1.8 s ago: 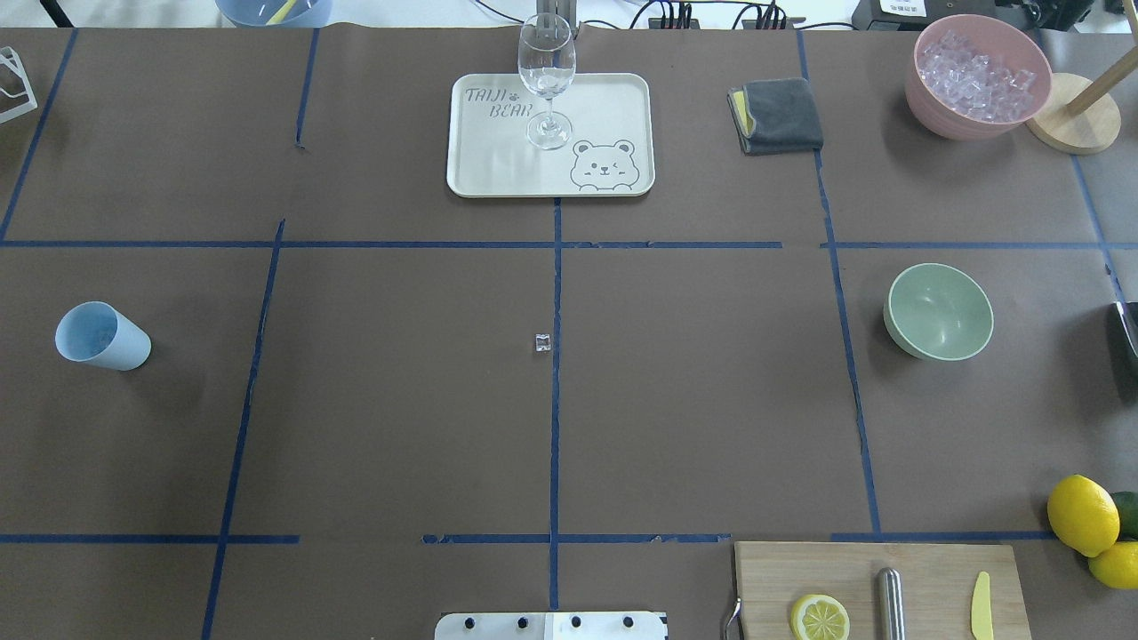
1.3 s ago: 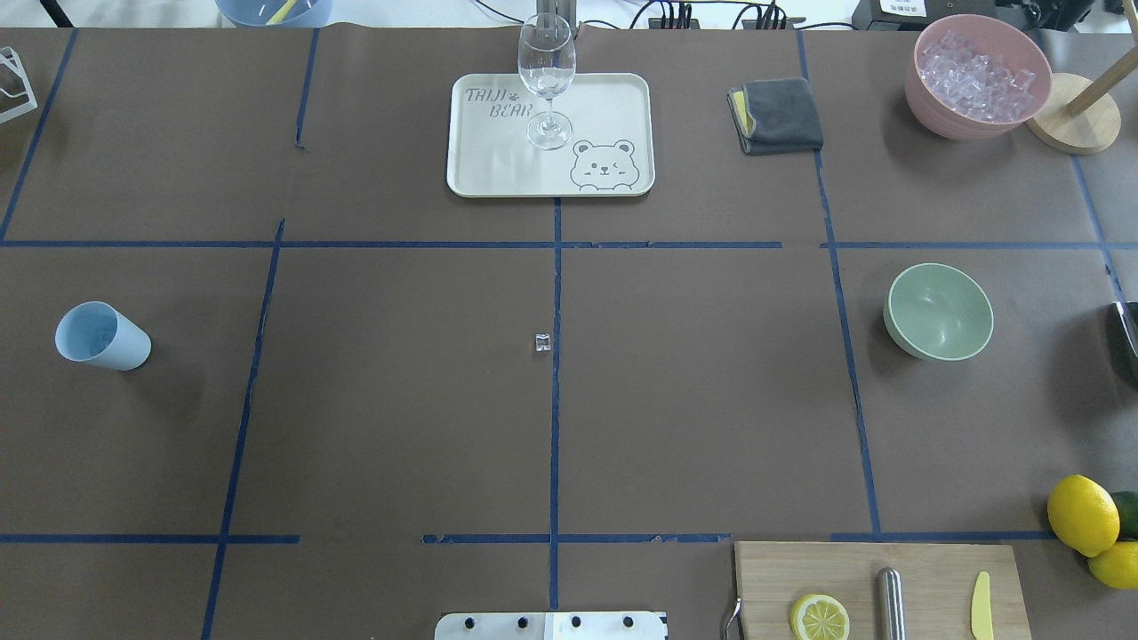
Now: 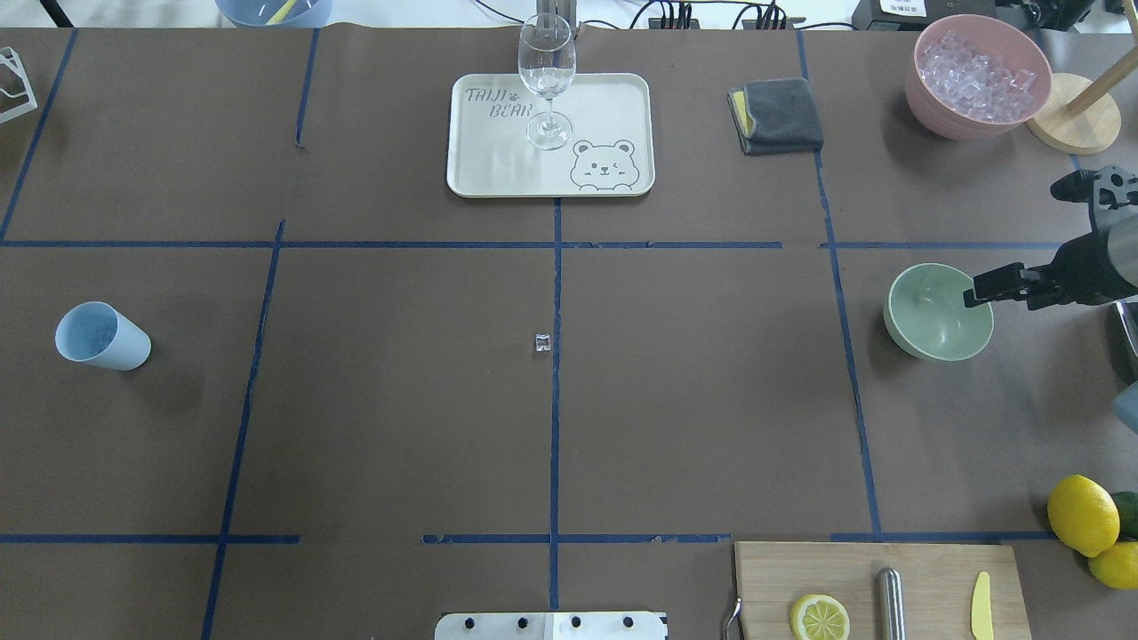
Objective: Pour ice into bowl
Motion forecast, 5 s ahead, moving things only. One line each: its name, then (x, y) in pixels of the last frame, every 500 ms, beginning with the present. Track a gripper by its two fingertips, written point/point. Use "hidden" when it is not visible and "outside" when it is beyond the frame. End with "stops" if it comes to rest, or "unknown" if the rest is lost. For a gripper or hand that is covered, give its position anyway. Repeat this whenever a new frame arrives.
green bowl: (937, 313) (937, 313) (937, 313) (924, 310) (887, 261) (772, 238) (653, 247) (549, 280) (434, 323) (397, 338) (365, 349)
robot's left gripper: outside outside outside outside outside/(0, 329) outside/(55, 370) (33, 396)/(100, 391) (60, 388)/(129, 385) (76, 386)/(144, 384) (71, 378)/(140, 375) (53, 363)/(123, 358)
robot's right gripper: (970, 298)/(1029, 300) (959, 319)/(1012, 320) (963, 325)/(979, 326) (956, 320)/(959, 320) (917, 276)/(920, 277) (817, 249)/(820, 250) (678, 273)/(681, 275) (575, 321)/(579, 322) (484, 346)/(487, 347) (428, 358)/(432, 359) (416, 370)/(420, 371)

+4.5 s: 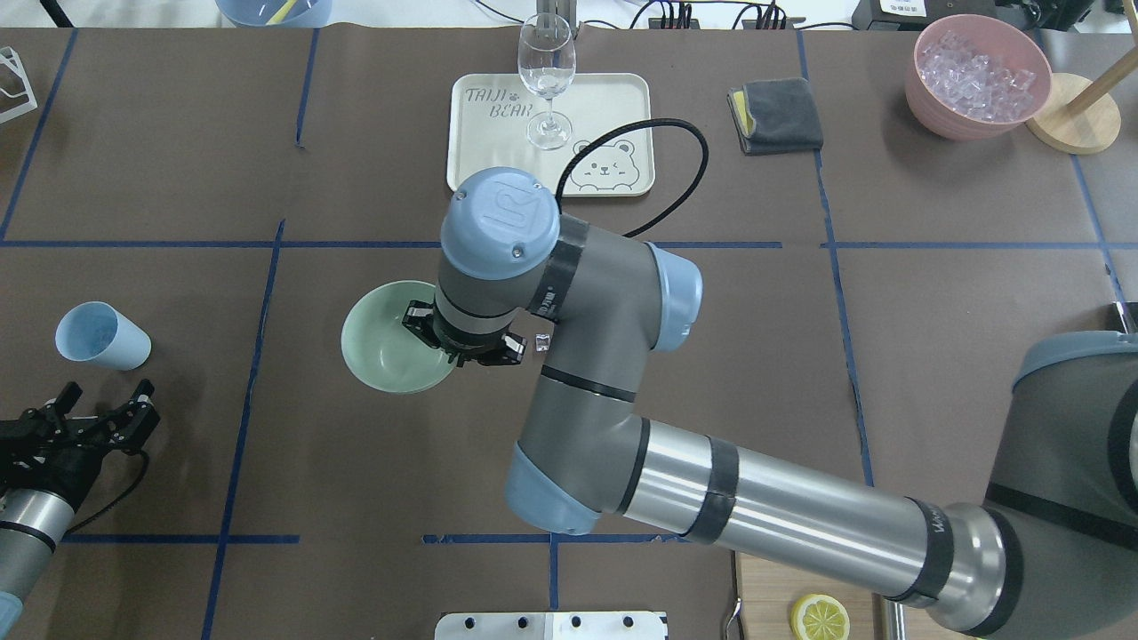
green bowl: (398, 338) (366, 349) (366, 349) (375, 344) stops
light blue cup: (101, 336) (98, 331) (98, 331) (98, 331) (98, 329) (99, 323) (109, 301) (114, 246) (164, 234) (210, 228) (259, 241)
small pile of ice cubes: hidden hidden hidden hidden hidden hidden hidden hidden (183, 238) (206, 236) (250, 248)
robot's left gripper: (71, 378)/(140, 376) (54, 363)/(124, 359) (64, 362)/(133, 356) (71, 361)/(139, 356) (75, 344)/(143, 337) (71, 320)/(138, 313) (96, 294)/(150, 291) (102, 233)/(162, 239) (145, 215)/(205, 230) (184, 203)/(243, 226) (230, 217)/(284, 244)
robot's right gripper: (429, 358)/(433, 359) (416, 369)/(420, 370) (417, 368)/(421, 369) (429, 355)/(433, 356) (413, 344)/(445, 354) (391, 334)/(457, 353) (390, 320)/(456, 340) (401, 296)/(468, 319) (495, 289)/(559, 311) (537, 288)/(601, 309) (558, 286)/(622, 306)

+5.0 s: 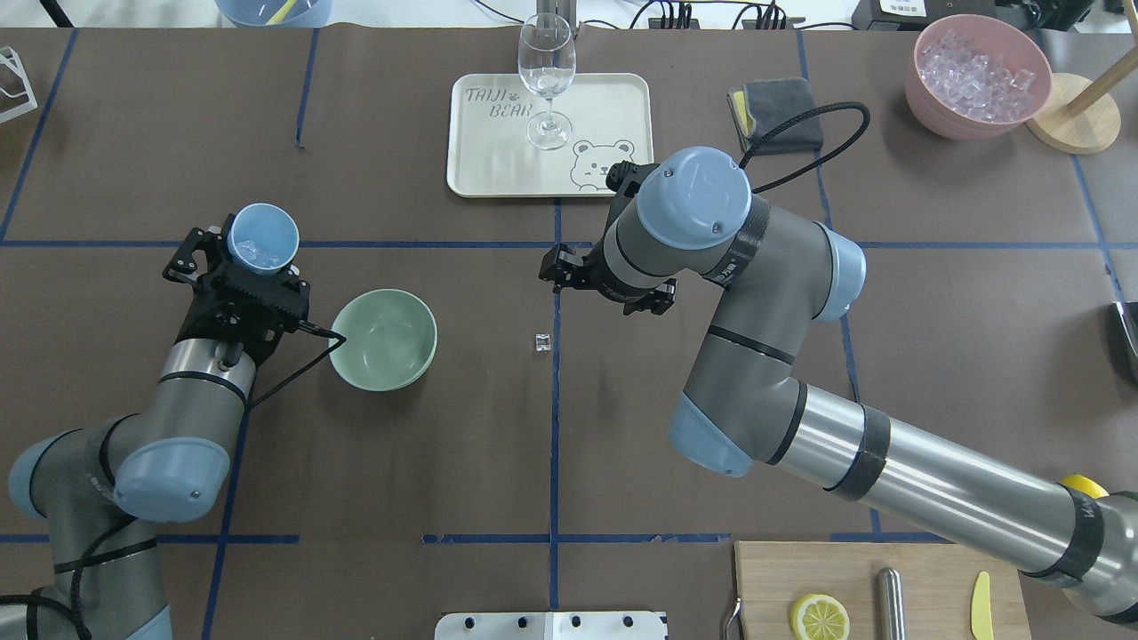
light blue cup: (263, 244) (309, 289) (305, 297) (289, 293) (286, 290) (285, 286) (284, 286) (284, 284) (286, 281) (294, 290) (288, 302)
small pile of ice cubes: (254, 251) (304, 293) hidden hidden hidden (391, 343) stops
robot's left gripper: (236, 221)/(288, 249) (283, 267)/(325, 298) (287, 261)/(313, 295) (292, 254)/(298, 288) (293, 249)/(289, 282) (292, 246)/(289, 279) (292, 247)/(289, 279) (287, 241)/(295, 275) (265, 240)/(297, 272) (268, 258)/(321, 286) (289, 281)/(349, 300)

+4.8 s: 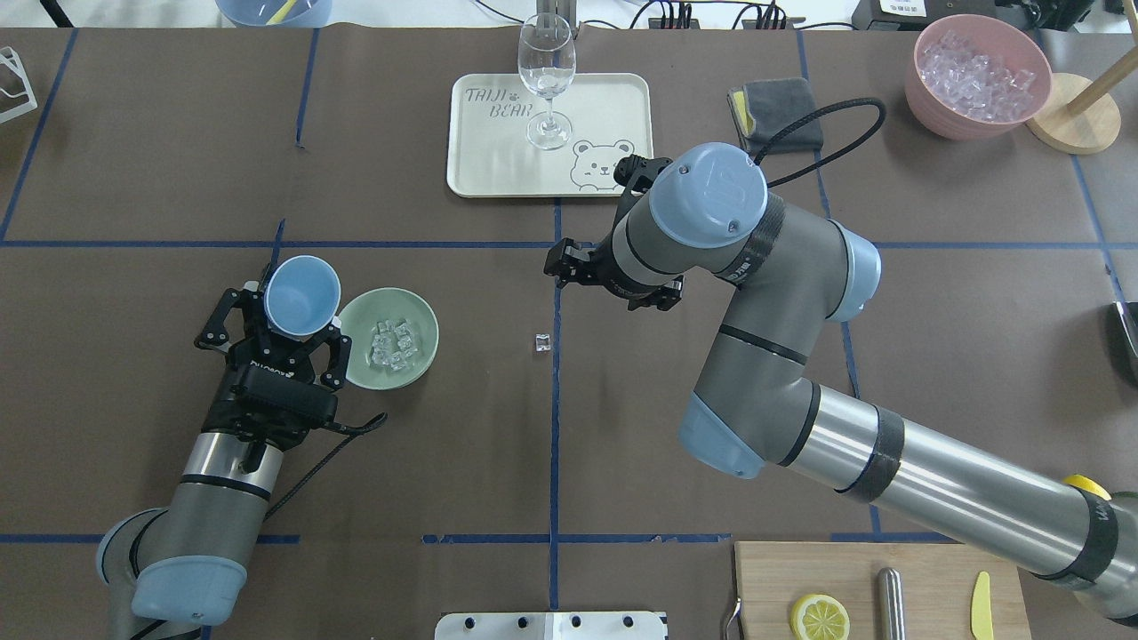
light blue cup: (301, 299) (274, 305) (247, 311) (86, 310) (50, 314) (68, 321) (80, 325) (82, 327) (85, 325) stops
robot's left gripper: (280, 272)/(339, 296) (289, 284)/(348, 300) (205, 291)/(265, 307) (69, 289)/(133, 305) (40, 297)/(98, 305) (60, 308)/(115, 314) (71, 314)/(125, 319) (74, 317)/(127, 322) (85, 318)/(136, 324) (79, 311)/(137, 318) (69, 303)/(138, 314)
robot's right gripper: (563, 281)/(628, 301) (562, 280)/(627, 301) (560, 281)/(625, 301) (557, 282)/(622, 302) (545, 279)/(611, 300) (536, 276)/(603, 297) stops

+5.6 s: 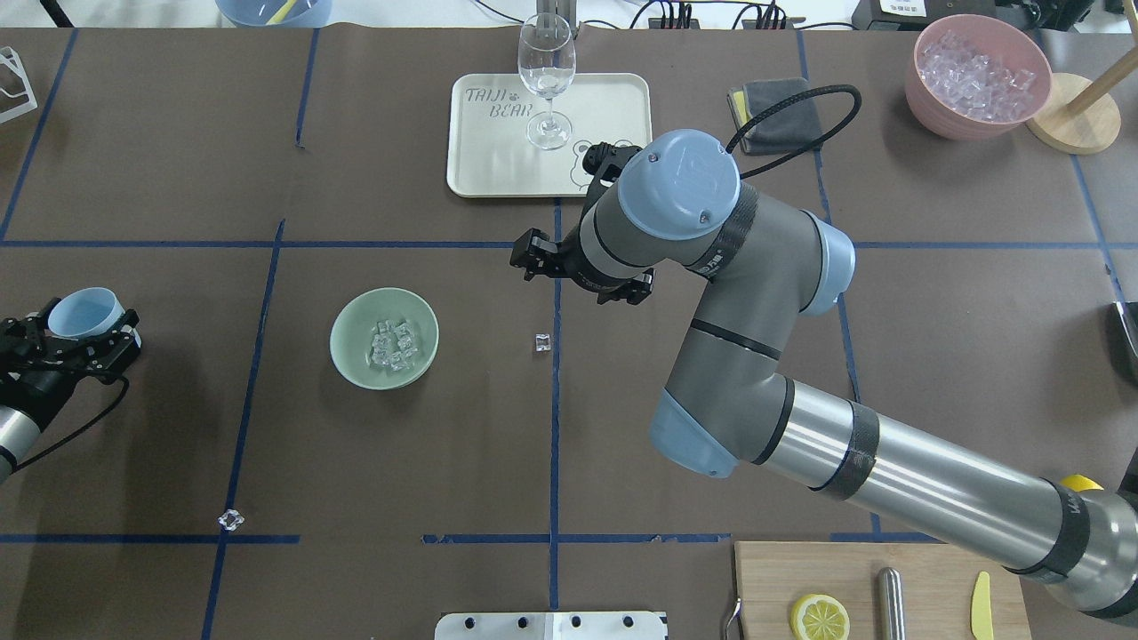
light blue cup: (91, 322) (88, 325) (85, 327) (88, 332) (81, 340) (82, 344) stops
robot's left gripper: (65, 303)/(134, 314) (65, 304)/(133, 315) (55, 314)/(123, 324) (68, 323)/(135, 333) (47, 337)/(114, 346) (30, 344)/(96, 354) (20, 342)/(85, 353) (14, 328)/(79, 339) (11, 295)/(83, 312) (5, 225)/(82, 247) outside/(72, 162)
robot's right gripper: (530, 273)/(597, 295) (530, 274)/(597, 296) (527, 278)/(594, 299) (527, 281)/(594, 301) (528, 283)/(595, 303) (526, 288)/(593, 308) (523, 296)/(590, 315) (512, 304)/(580, 322) (455, 299)/(523, 317) (402, 314)/(471, 329) (402, 346)/(461, 355)

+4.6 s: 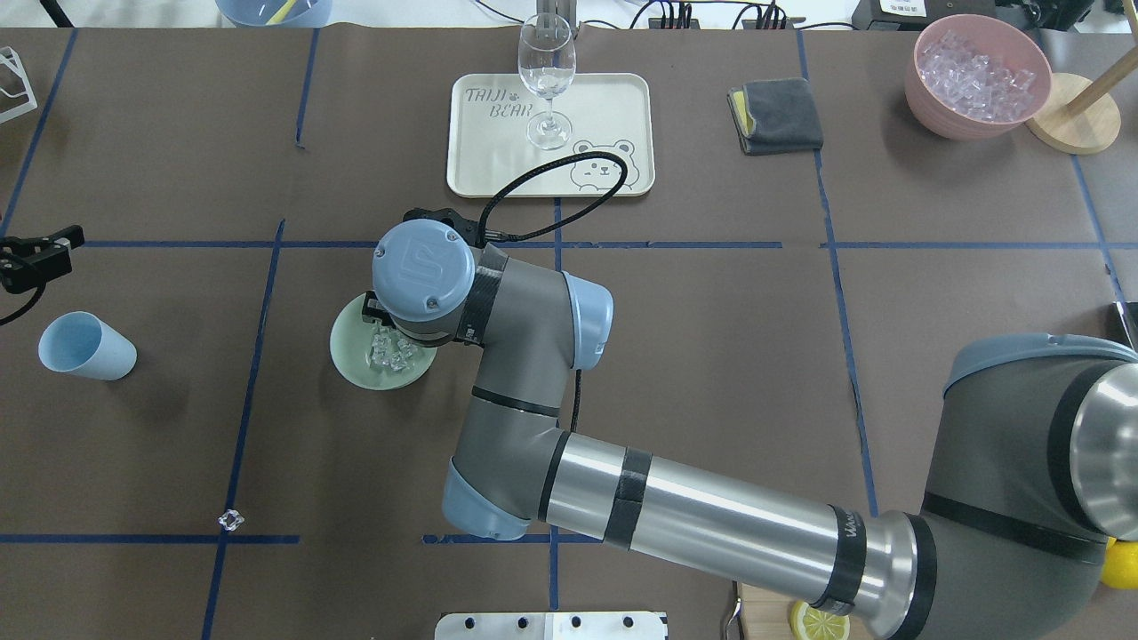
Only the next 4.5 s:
green bowl: (384, 338) (383, 339) (374, 345) (378, 308) (511, 275) (709, 246) (897, 271) (974, 302) (991, 317) (995, 324)
small pile of ice cubes: (393, 345) (391, 347) (380, 358) (381, 325) (503, 298) (694, 272) (875, 295) (955, 324) (971, 336) (972, 336)
robot's left gripper: (1, 208)/(79, 230) outside/(66, 152) outside/(62, 165) outside/(48, 189) outside outside outside stops
robot's right gripper: (399, 322)/(466, 336) (408, 351)/(455, 358) (426, 348)/(429, 348) (424, 313)/(428, 313) (570, 285)/(573, 286) (751, 245)/(755, 245) (939, 272)/(942, 272) (1020, 307)/(1023, 307) (1031, 320)/(1035, 320) (1020, 310)/(1064, 309)

